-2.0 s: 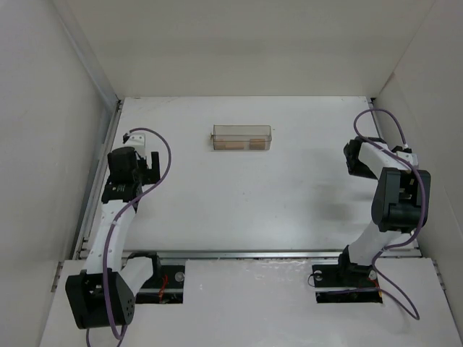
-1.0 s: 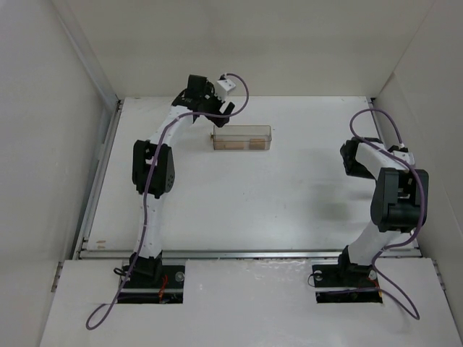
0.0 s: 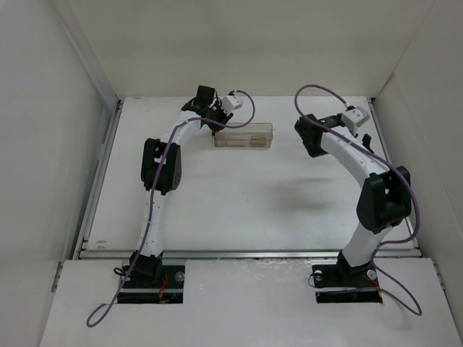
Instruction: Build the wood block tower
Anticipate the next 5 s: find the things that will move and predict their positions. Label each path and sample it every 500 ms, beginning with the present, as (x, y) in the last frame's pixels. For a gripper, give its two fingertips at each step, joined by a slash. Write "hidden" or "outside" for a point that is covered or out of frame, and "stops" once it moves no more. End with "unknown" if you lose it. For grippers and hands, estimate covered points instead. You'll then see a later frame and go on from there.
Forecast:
clear plastic box: (243, 135) (242, 128) (236, 125) (239, 132) (243, 126) (239, 142) (239, 143) (237, 141) (217, 116) (209, 116) (216, 120)
light wood plank: (236, 143) (234, 136) hidden (236, 136) hidden (237, 147) (237, 147) (236, 147) hidden (205, 121) hidden
dark striped wood block: (258, 141) (258, 134) (254, 128) (256, 132) (256, 125) (255, 138) (255, 139) (253, 139) (228, 109) (218, 108) (241, 133)
small wood cube: (221, 143) (220, 136) hidden hidden hidden (220, 151) (220, 151) (219, 150) hidden (198, 130) hidden
robot's left gripper: (222, 125)/(224, 128) (218, 118)/(221, 121) (214, 111)/(215, 114) (215, 134)/(215, 135) (215, 107)/(229, 126) (219, 121)/(231, 139) (220, 123)/(229, 139) (223, 135)/(224, 137) (209, 114)/(210, 115) (208, 116)/(208, 117) (215, 121)/(214, 121)
robot's right gripper: (356, 138)/(373, 152) (315, 143)/(337, 146) (299, 135)/(320, 137) (295, 139)/(315, 140) (294, 139)/(315, 140) (294, 139)/(316, 140) (294, 140)/(315, 140) (292, 142)/(313, 142) (293, 142)/(314, 142) (296, 141)/(318, 142) (299, 146)/(320, 147)

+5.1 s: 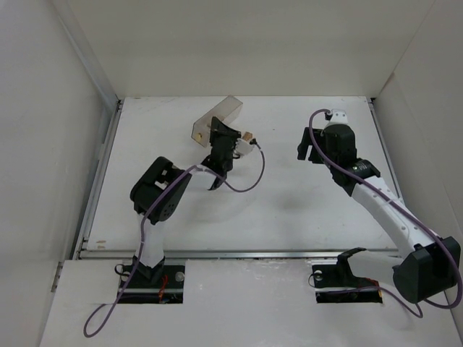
clear plastic box: (217, 121) (218, 129) (216, 130) (218, 118) (222, 102) (224, 103) (220, 133) (218, 133) (213, 129) stops
light wood plank: hidden hidden (225, 117) (229, 128) (237, 148) (243, 161) stops
robot's left gripper: (215, 117)/(215, 118) (215, 124)/(216, 125) (213, 122)/(212, 123) (218, 143)/(217, 144) (217, 135)/(217, 136) (212, 84)/(213, 86) (210, 132)/(211, 133) (206, 132)/(207, 133) (200, 130)/(202, 130) (196, 127)/(206, 131) (190, 103)/(201, 109)
robot's right gripper: (299, 146)/(320, 148) (299, 146)/(320, 148) (298, 147)/(319, 148) (298, 147)/(319, 149) (297, 149)/(318, 150) (296, 150)/(317, 152) (294, 152)/(314, 153) (292, 153)/(312, 154) (284, 148)/(307, 149) (265, 139)/(287, 139) (245, 145)/(266, 142)

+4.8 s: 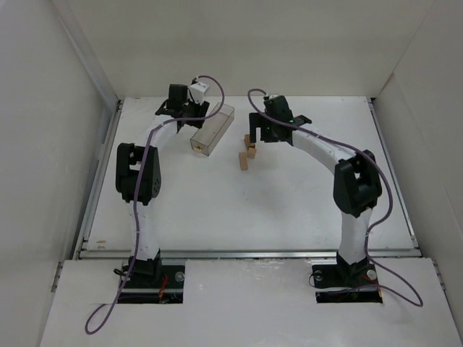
dark striped wood block: (250, 142) (250, 142) (250, 142) (273, 135) (287, 158) (290, 164) stops
robot's left gripper: (193, 116)/(204, 121) (191, 112)/(202, 117) (193, 118)/(203, 123) (214, 129)/(223, 137) (237, 147)/(248, 155) (238, 153)/(250, 161) (242, 158)/(248, 161) (240, 159)/(245, 162) (232, 136)/(235, 141) (255, 146)/(257, 152) (257, 147)/(259, 153)
robot's right gripper: (251, 139)/(273, 138) (242, 141)/(259, 139) (247, 143)/(254, 142) (266, 135)/(273, 135) (286, 160)/(294, 161) (287, 163)/(294, 163) (283, 162)/(298, 163) (283, 156)/(301, 157) (274, 138)/(291, 136) (261, 149)/(272, 145) (257, 150)/(263, 149)

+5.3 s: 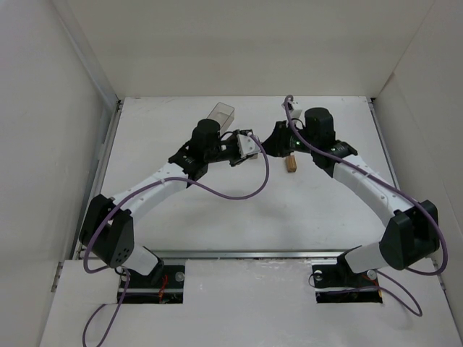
light wood plank: hidden (263, 145) (255, 171) (258, 173) stops
dark striped wood block: (291, 164) (291, 164) hidden hidden (291, 164) (291, 164) (291, 164) (291, 164) (294, 160) (288, 147) (269, 145)
robot's left gripper: (257, 145)/(258, 152) (234, 145)/(245, 171) (201, 149)/(222, 170) (197, 150)/(219, 169) (197, 149)/(219, 168) (197, 149)/(219, 168) (197, 148)/(218, 167) (197, 148)/(217, 167) (195, 147)/(215, 166) (185, 145)/(205, 162) (181, 148)/(202, 164)
robot's right gripper: (257, 148)/(259, 148) (264, 144)/(267, 144) (255, 170)/(258, 170) (257, 171)/(260, 171) (257, 171)/(264, 171) (252, 165)/(272, 165) (285, 142)/(305, 145) (287, 165)/(300, 164) (291, 165)/(298, 164) (291, 137)/(298, 133) (266, 159)/(267, 151)

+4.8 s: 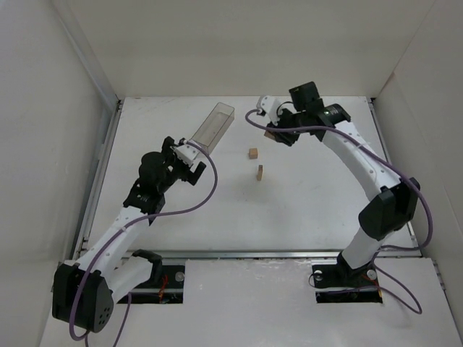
dark striped wood block: (272, 135) (263, 161) (261, 165) stops
robot's right gripper: (276, 140)/(279, 132) (267, 165)/(267, 157) (265, 169)/(265, 161) stops

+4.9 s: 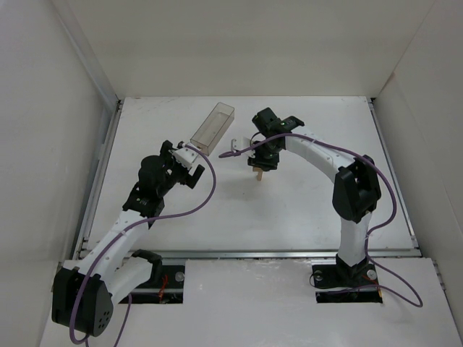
small wood cube: hidden hidden (253, 153) (253, 153) (253, 153) (253, 153) (253, 153) (252, 149) (246, 134) (251, 127) (260, 145)
robot's left gripper: (180, 151)/(200, 166) (180, 150)/(201, 166) (185, 152)/(204, 168) (214, 117)/(227, 138) (244, 129)/(248, 148) (254, 139)/(256, 157) (252, 144)/(253, 158) (253, 146)/(254, 152) (242, 125)/(244, 131) (255, 121)/(257, 128) (259, 154)/(260, 160)
robot's right gripper: (264, 170)/(264, 163) (264, 177)/(263, 155) (262, 164)/(264, 140) (273, 110)/(296, 94) (276, 113)/(300, 101) (277, 118)/(300, 107) (280, 119)/(302, 108) (282, 120)/(305, 108) (284, 119)/(307, 108) (293, 122)/(318, 113) (303, 129)/(329, 123)

